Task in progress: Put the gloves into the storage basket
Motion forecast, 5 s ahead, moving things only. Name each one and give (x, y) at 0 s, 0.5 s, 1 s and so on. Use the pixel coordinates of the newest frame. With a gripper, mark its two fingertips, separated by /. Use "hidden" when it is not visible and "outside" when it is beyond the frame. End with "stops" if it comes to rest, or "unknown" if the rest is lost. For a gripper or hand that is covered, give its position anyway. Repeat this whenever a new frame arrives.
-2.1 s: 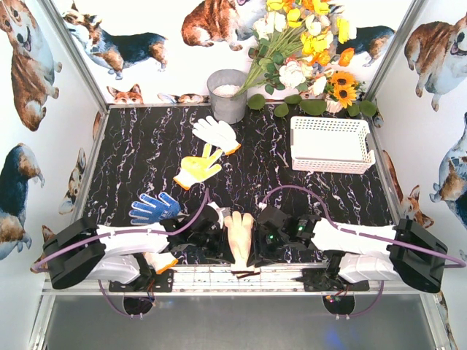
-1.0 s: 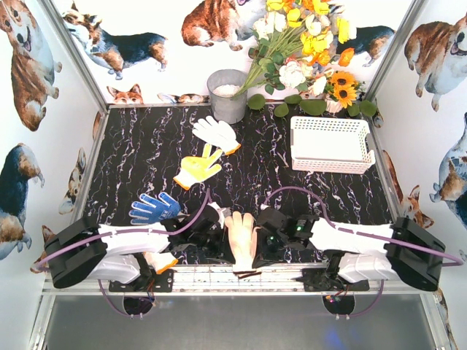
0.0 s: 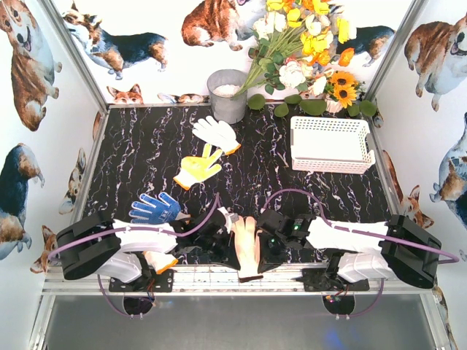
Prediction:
pair of cream gloves with dark cuffs: (247, 246) (247, 246) (247, 247) (247, 247) (247, 247) (246, 232) (246, 221) (243, 217) stops
robot's left gripper: (241, 268)/(241, 268) (233, 267)/(241, 267) (235, 249)/(242, 250) (243, 255)/(246, 255) (241, 257)/(243, 257) (242, 240)/(244, 241) (237, 211)/(248, 217) (228, 218)/(246, 232) (235, 231)/(251, 252) (238, 232)/(248, 248) (243, 238)/(243, 238)
robot's right gripper: (260, 271)/(260, 271) (256, 264)/(264, 264) (257, 258)/(269, 258) (258, 254)/(267, 256) (257, 256)/(258, 257) (257, 242)/(257, 242) (258, 229)/(258, 229) (254, 227)/(255, 227) (253, 226)/(253, 226) (252, 226)/(252, 226) (249, 221)/(253, 226)

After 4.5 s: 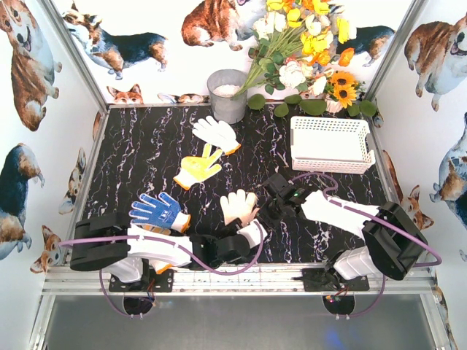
pair of cream gloves with dark cuffs: (240, 216) (240, 216) (238, 217) (236, 217) (234, 217) (235, 215) (246, 207) (263, 191) (288, 157) (317, 142) (328, 139)
robot's left gripper: (239, 233)/(248, 246) (243, 238)/(243, 238) (242, 238)/(242, 238) (242, 239)/(242, 239) (242, 240)/(242, 240) (232, 222)/(252, 240) (202, 192)/(224, 199) (173, 172)/(195, 172) (162, 164)/(186, 166) (156, 166)/(181, 169) (155, 165)/(180, 168)
robot's right gripper: (252, 226)/(252, 226) (249, 219)/(254, 226) (247, 218)/(256, 229) (237, 217)/(245, 226) (237, 221)/(237, 222) (238, 221)/(238, 222) (248, 209)/(248, 209) (259, 186)/(259, 186) (284, 147)/(284, 148) (321, 133)/(321, 133) (333, 128)/(334, 129)

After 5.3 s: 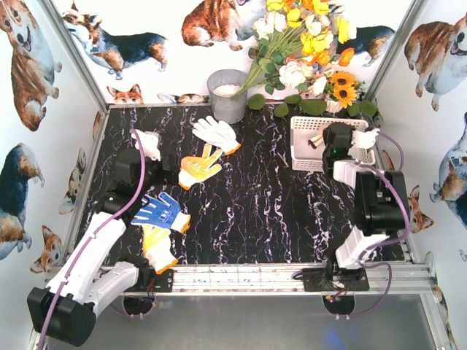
pair of cream gloves with dark cuffs: (328, 139) (323, 144) (321, 146) (323, 144) stops
robot's right gripper: (333, 126)/(333, 127) (327, 135)/(327, 135) (327, 143)/(328, 144) (323, 147)/(323, 147) (324, 140)/(326, 151) (332, 134)/(334, 149) (324, 135)/(329, 143) (307, 149)/(312, 151) (303, 152)/(309, 154) (302, 154)/(306, 156) (300, 148)/(308, 150)

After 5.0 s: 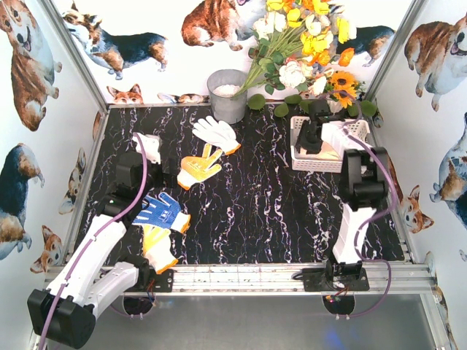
yellow dotted glove: (198, 168) (198, 168) (198, 168) (198, 168) (200, 170) (226, 197) (235, 202) (235, 202) (234, 201) (235, 182) (236, 163)
robot's left gripper: (151, 166)/(177, 169) (152, 178)/(177, 176) (172, 172)/(194, 170) (179, 164)/(198, 164) (193, 168)/(194, 168) (220, 198)/(223, 197) (219, 208)/(228, 205) (225, 215)/(231, 213) (230, 216)/(234, 214) (234, 203)/(234, 203) (235, 170)/(235, 170)
robot's right gripper: (300, 149)/(307, 152) (302, 135)/(314, 138) (298, 165)/(310, 167) (291, 180)/(300, 182) (290, 183)/(300, 185) (275, 190)/(284, 194) (256, 207)/(264, 210) (247, 220)/(253, 222) (240, 220)/(244, 221) (238, 207)/(238, 207) (245, 175)/(245, 175)

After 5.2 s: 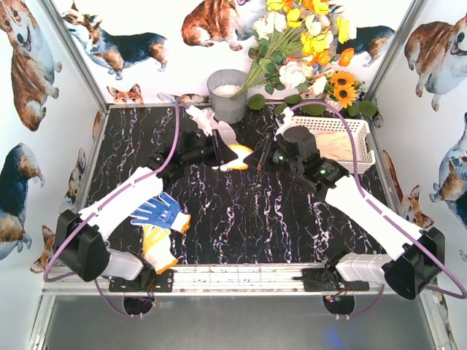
yellow dotted glove: (236, 157) (241, 175) (244, 198) (247, 221) (245, 222) (241, 221) (239, 218) stops
robot's left gripper: (237, 156)/(237, 156) (240, 216)/(240, 216) (222, 222)/(233, 222) (234, 215)/(240, 215) (238, 212)/(243, 212) (232, 215)/(238, 214) (221, 176)/(239, 179) (212, 154)/(225, 155) (218, 150)/(228, 147) (221, 148)/(227, 144) (223, 146)/(223, 146)
robot's right gripper: (245, 160)/(245, 160) (252, 220)/(252, 220) (253, 243)/(255, 243) (263, 223)/(264, 224) (264, 220)/(265, 220) (256, 218)/(256, 218) (266, 206)/(272, 208) (279, 203)/(286, 205) (278, 208)/(285, 209) stops

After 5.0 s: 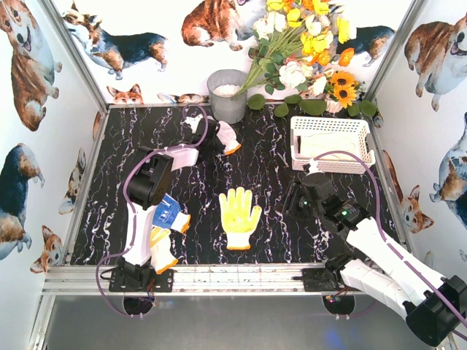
white glove with orange cuff: (218, 135) (211, 161) (206, 176) (203, 182) (203, 183) (201, 185) (200, 186) (200, 186) (203, 184) (209, 180) (226, 180)
robot's left gripper: (223, 146)/(223, 146) (213, 174)/(213, 174) (194, 204)/(200, 202) (198, 201)/(202, 199) (201, 197)/(201, 197) (199, 197)/(199, 197) (199, 196)/(199, 196) (199, 197)/(199, 197) (197, 197)/(197, 197) (204, 183)/(204, 183) (230, 179)/(230, 179)
robot's right gripper: (275, 207)/(282, 209) (273, 208)/(280, 210) (268, 207)/(274, 209) (257, 215)/(264, 217) (248, 213)/(255, 215) (224, 206)/(231, 208) (210, 207)/(216, 210) (206, 206)/(212, 209) (208, 207)/(208, 207) (223, 185)/(223, 185) (249, 186)/(249, 186)

